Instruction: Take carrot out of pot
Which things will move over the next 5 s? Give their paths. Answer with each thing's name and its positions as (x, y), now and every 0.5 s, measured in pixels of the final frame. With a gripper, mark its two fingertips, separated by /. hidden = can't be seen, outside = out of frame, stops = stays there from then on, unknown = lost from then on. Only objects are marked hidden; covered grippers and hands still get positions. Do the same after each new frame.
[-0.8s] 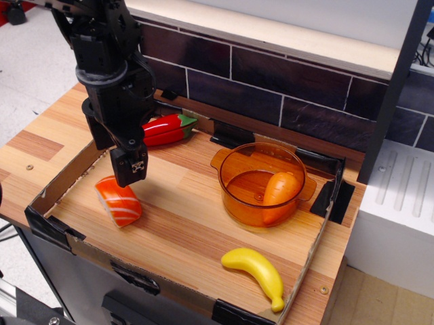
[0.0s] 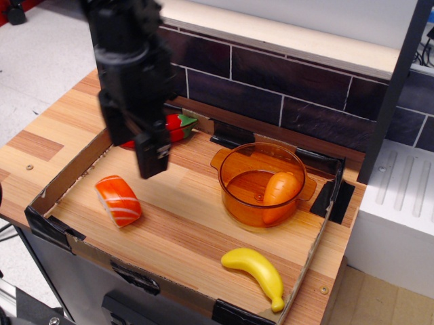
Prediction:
orange toy carrot: (279, 196) (279, 196) (279, 196) (279, 196) (274, 190) (269, 186) (266, 179) (239, 166) (196, 149) (162, 147) (173, 169)
black robot gripper: (119, 144)/(149, 177) (175, 151)/(219, 178) (216, 164)/(270, 186) (231, 183)/(287, 201) (233, 189)/(287, 205) (240, 194)/(285, 208) (243, 191)/(282, 203) (219, 179)/(255, 190) (177, 162)/(213, 173) (145, 160)/(178, 173) (154, 180)/(186, 195)

